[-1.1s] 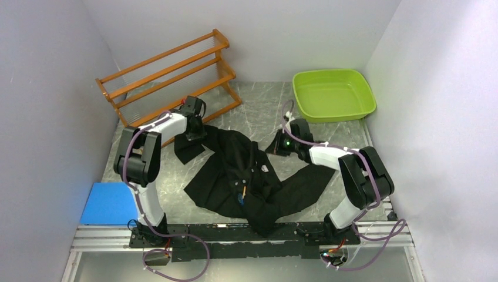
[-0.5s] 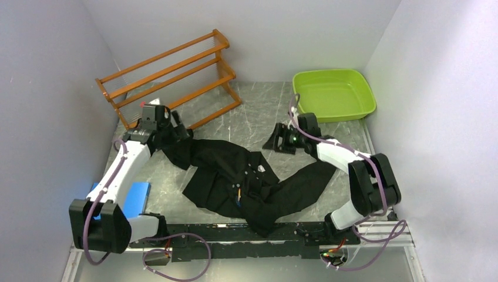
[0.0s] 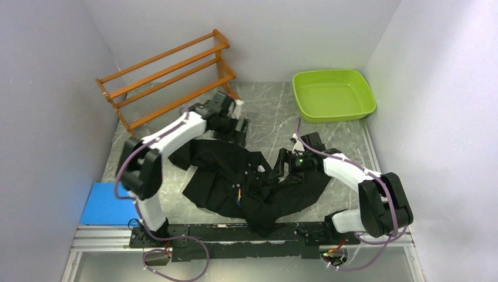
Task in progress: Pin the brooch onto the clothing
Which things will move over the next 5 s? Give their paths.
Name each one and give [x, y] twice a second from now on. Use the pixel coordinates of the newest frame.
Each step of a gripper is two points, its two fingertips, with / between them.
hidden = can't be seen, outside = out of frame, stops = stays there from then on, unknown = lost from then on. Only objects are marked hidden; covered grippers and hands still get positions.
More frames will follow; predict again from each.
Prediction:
black button-up shirt: [249, 183] [250, 177] [251, 170] [249, 149] [249, 148] [249, 150] [249, 150] [249, 150] [250, 153] [250, 160] [250, 165]
orange round brooch: [239, 193] [244, 186] [249, 179] [257, 134] [260, 124] [260, 124] [260, 124] [260, 124] [261, 129] [262, 140] [263, 142]
blue round brooch: [238, 203] [242, 196] [247, 189] [259, 147] [261, 137] [261, 137] [261, 137] [261, 137] [263, 142] [265, 152] [265, 156]
robot's left gripper: [227, 141]/[245, 147] [250, 161]/[250, 162] [241, 127]/[241, 127] [223, 77]/[231, 77] [202, 97]/[221, 94] [196, 159]/[215, 155] [183, 200]/[198, 192] [194, 198]/[194, 198] [188, 205]/[188, 205] [183, 214]/[183, 214] [173, 217]/[192, 200]
robot's right gripper: [269, 177]/[283, 182] [272, 185]/[273, 186] [277, 129]/[277, 129] [279, 68]/[281, 68] [287, 86]/[305, 91] [288, 162]/[303, 169] [290, 188]/[302, 197] [294, 196]/[294, 196] [308, 187]/[308, 187] [317, 194]/[317, 195] [307, 176]/[327, 189]

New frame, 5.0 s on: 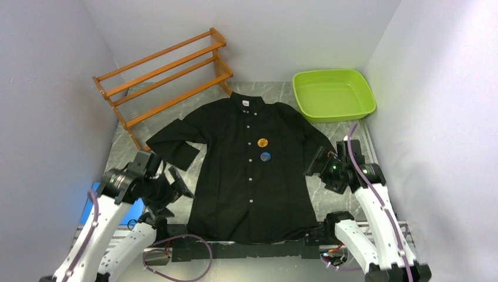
robot's left gripper: [174, 214]/[194, 197] [196, 177]/[215, 167] [199, 182]/[217, 172] [196, 177]/[214, 168] [168, 161]/[184, 149] [169, 162]/[170, 160] [144, 154]/[144, 154] [107, 170]/[125, 155] [125, 163]/[145, 148] [132, 165]/[148, 150] [143, 153]/[163, 146]
robot's right gripper: [306, 173]/[326, 186] [320, 165]/[331, 179] [341, 154]/[341, 154] [353, 137]/[370, 155] [315, 139]/[332, 151] [292, 162]/[308, 171] [289, 161]/[304, 170] [288, 162]/[302, 171] [303, 142]/[321, 150] [321, 145]/[342, 153] [323, 142]/[344, 148]

